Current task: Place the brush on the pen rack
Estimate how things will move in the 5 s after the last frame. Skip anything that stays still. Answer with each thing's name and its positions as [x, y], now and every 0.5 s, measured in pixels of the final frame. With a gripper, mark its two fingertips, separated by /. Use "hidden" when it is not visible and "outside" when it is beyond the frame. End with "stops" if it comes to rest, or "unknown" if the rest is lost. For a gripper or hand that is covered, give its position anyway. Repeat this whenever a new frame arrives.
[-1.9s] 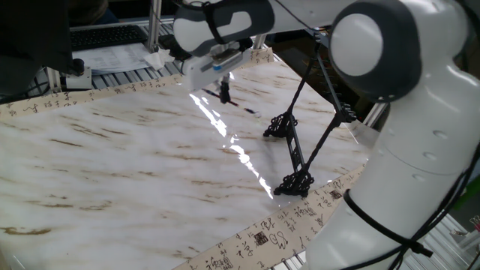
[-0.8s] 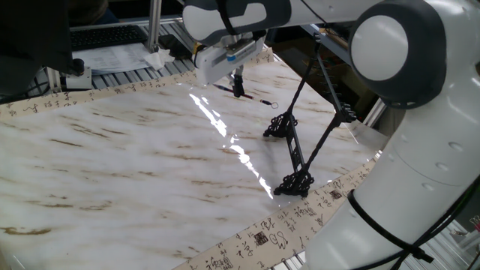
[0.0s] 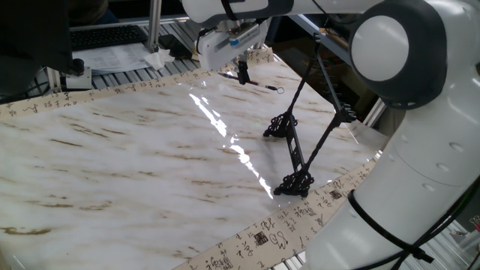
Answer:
calligraphy brush with hanging loop: [247, 81] [248, 80] [248, 79] [249, 80] [249, 80] [249, 80] [254, 84] [262, 89] [278, 87] [284, 83] [288, 79]
gripper: [246, 82]/[245, 83] [246, 81]/[246, 82] [247, 80]/[246, 81] [247, 81]/[246, 81] [247, 80]/[247, 81] [247, 80]/[247, 81] [253, 85]/[252, 85] [264, 90]/[263, 91] [277, 87]/[276, 87] [283, 82]/[282, 83] [285, 78]/[285, 78]

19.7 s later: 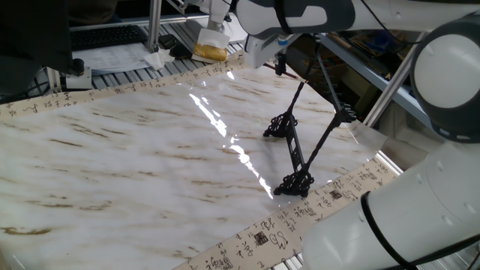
calligraphy brush with hanging loop: [287, 73] [288, 74] [288, 76] [289, 79] [293, 83] [296, 86] [299, 89] [301, 92] [301, 94] [301, 96] [299, 100]
gripper: [282, 73]/[281, 74] [282, 74]/[281, 74] [282, 76]/[282, 77] [284, 78]/[284, 79] [286, 81]/[286, 82] [289, 83]/[288, 84] [291, 87]/[290, 87] [292, 90]/[292, 91] [292, 94]/[291, 94] [291, 98]/[291, 98] [292, 102]/[291, 103]

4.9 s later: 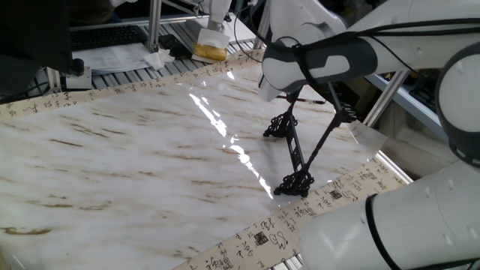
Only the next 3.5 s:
calligraphy brush with hanging loop: [300, 100] [296, 102] [293, 104] [299, 115] [306, 126] [312, 137] stops
black ornate pen rack: [308, 123] [308, 123] [308, 123] [311, 126] [314, 129] [317, 131] stops
gripper: [292, 100]/[291, 100] [291, 105]/[290, 105] [288, 108]/[288, 108] [291, 112]/[290, 113] [295, 115]/[294, 115] stops

